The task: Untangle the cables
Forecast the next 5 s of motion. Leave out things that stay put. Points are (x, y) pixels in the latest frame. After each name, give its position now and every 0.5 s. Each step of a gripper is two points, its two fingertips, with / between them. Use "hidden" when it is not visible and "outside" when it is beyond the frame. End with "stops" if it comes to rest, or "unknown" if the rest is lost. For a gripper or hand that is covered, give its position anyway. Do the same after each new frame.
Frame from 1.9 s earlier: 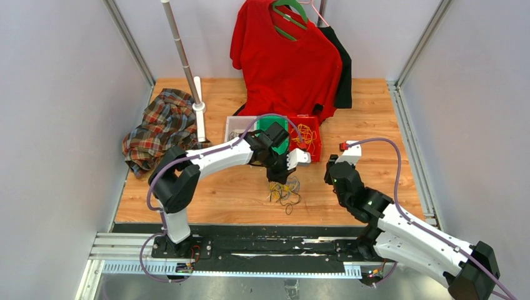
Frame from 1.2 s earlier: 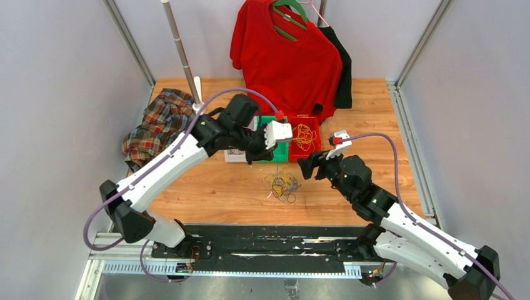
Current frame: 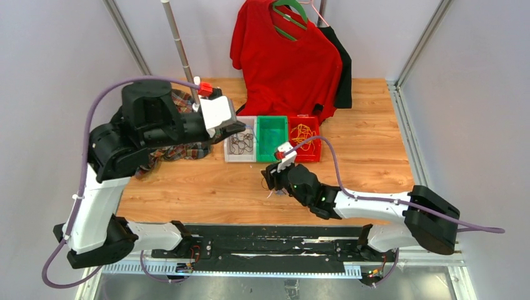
long blue cable: (268, 162) (228, 109) (251, 115) (272, 130) (273, 137) stops
dark brown cable: (274, 185) (275, 196) stops
robot's left gripper: (246, 127)/(246, 127) (219, 69)/(219, 69) (232, 66)/(232, 66) (269, 98)/(269, 98) (275, 99)/(275, 99) (275, 113)/(275, 113) (273, 133)/(273, 133) (273, 138)/(274, 140) (267, 118)/(278, 138) (266, 173)/(270, 190) (271, 184)/(274, 193)
robot's right gripper: (262, 171)/(271, 165) (282, 188)/(293, 183) (288, 183)/(300, 179) (299, 171)/(312, 168) (304, 170)/(318, 167) (307, 170)/(321, 167) stops

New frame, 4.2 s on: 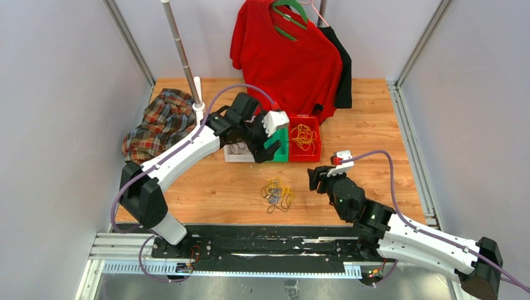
small coiled blue cable: (274, 197) (274, 197) (274, 197) (274, 196) (274, 194) (273, 193) (262, 191) (256, 188) stops
dark brown cable: (274, 198) (274, 198) (274, 197) (275, 193) (269, 180) (266, 163) (255, 155) (237, 174) (229, 187) (223, 196) (222, 199)
yellow cable: (279, 192) (279, 192) (280, 192) (278, 189) (279, 190) (282, 192) (266, 190) (263, 191) stops
robot's left gripper: (266, 139)/(274, 159) (270, 179)/(273, 193) (273, 188)/(273, 188) (272, 174)/(272, 174) (267, 160)/(267, 160) (267, 130)/(267, 130) (248, 110)/(248, 110) (228, 145)/(228, 145) (201, 162)/(201, 162) (212, 168)/(217, 192) (232, 178)/(232, 196)
robot's right gripper: (309, 168)/(323, 166) (309, 169)/(322, 166) (310, 168)/(321, 166) (293, 173)/(309, 167) (268, 173)/(282, 162) (253, 171)/(266, 160) (258, 176)/(265, 170) (260, 172)/(266, 167) (248, 186)/(256, 177) (253, 190)/(260, 183) (262, 185)/(270, 179)

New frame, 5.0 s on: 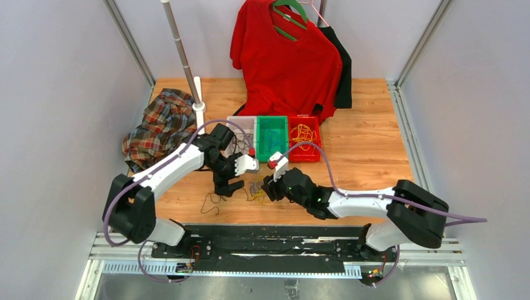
small coiled blue cable: (254, 190) (257, 187) (258, 186) (253, 170) (251, 195) stops
dark brown cable: (222, 199) (223, 199) (227, 201) (241, 165) (240, 167) (241, 154) (243, 141) (242, 134) (242, 136) (241, 140) (241, 142)
yellow cable: (261, 194) (263, 191) (264, 190) (253, 171) (258, 193) (261, 191) stops
robot's left gripper: (231, 178)/(232, 196) (239, 179)/(236, 192) (234, 190)/(234, 190) (243, 149)/(243, 149) (244, 151)/(244, 151) (241, 122)/(241, 122) (240, 109)/(240, 109) (238, 108)/(238, 108) (238, 111)/(238, 111) (237, 123)/(237, 123) (237, 131)/(237, 131)
robot's right gripper: (261, 186)/(269, 180) (273, 179)/(281, 174) (283, 171)/(291, 167) (256, 164)/(270, 152) (240, 165)/(252, 154) (255, 180)/(261, 176) (270, 183)/(276, 179) (280, 175)/(289, 171) (285, 176)/(294, 172) stops

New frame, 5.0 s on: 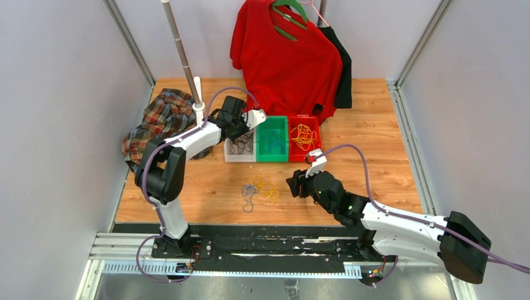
yellow cable: (263, 189) (263, 189) (264, 183) (273, 155) (298, 134) (274, 149) (263, 161) (261, 163) (260, 163) (267, 156) (281, 143)
robot's left gripper: (237, 131)/(237, 131) (237, 117)/(247, 134) (232, 123)/(242, 143) (233, 149)/(240, 169) (235, 150)/(242, 170) (249, 146)/(253, 167) (256, 154)/(256, 167) (254, 161)/(254, 161) (247, 159)/(247, 159) (253, 156)/(253, 156) (253, 151)/(254, 159)
robot's right gripper: (287, 179)/(298, 174) (275, 188)/(288, 181) (274, 189)/(274, 188) (286, 159)/(286, 159) (303, 135)/(303, 135) (278, 150)/(279, 150) (266, 164)/(266, 164) (268, 164)/(269, 164) (282, 156)/(288, 154) (253, 161)/(263, 151) (260, 150)/(260, 150)

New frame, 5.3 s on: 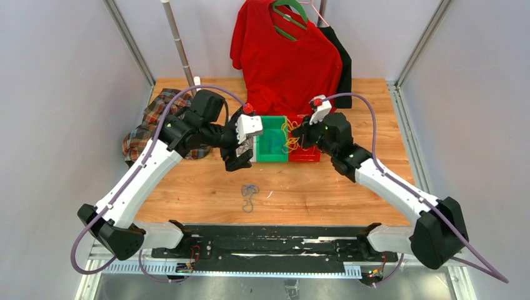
small coiled blue cable: (248, 196) (248, 196) (248, 196) (248, 196) (258, 170) (269, 142) (271, 139) stops
yellow cable: (291, 135) (299, 135) (301, 136) stops
robot's left gripper: (248, 140)/(252, 165) (243, 145)/(248, 170) (238, 161)/(242, 184) (246, 176)/(249, 191) (250, 190)/(250, 190) (269, 134)/(269, 134) (272, 128)/(272, 128) (261, 111)/(270, 131) (186, 108)/(208, 118) (189, 158)/(208, 160) (183, 145)/(203, 147)
robot's right gripper: (291, 132)/(292, 132) (303, 124)/(307, 123) (309, 118)/(322, 115) (312, 140)/(328, 138) (316, 138)/(324, 138) (320, 140)/(324, 140) (327, 137)/(331, 137) (321, 138)/(338, 139) (345, 141)/(366, 144) (376, 151)/(395, 159) (358, 155)/(377, 158)

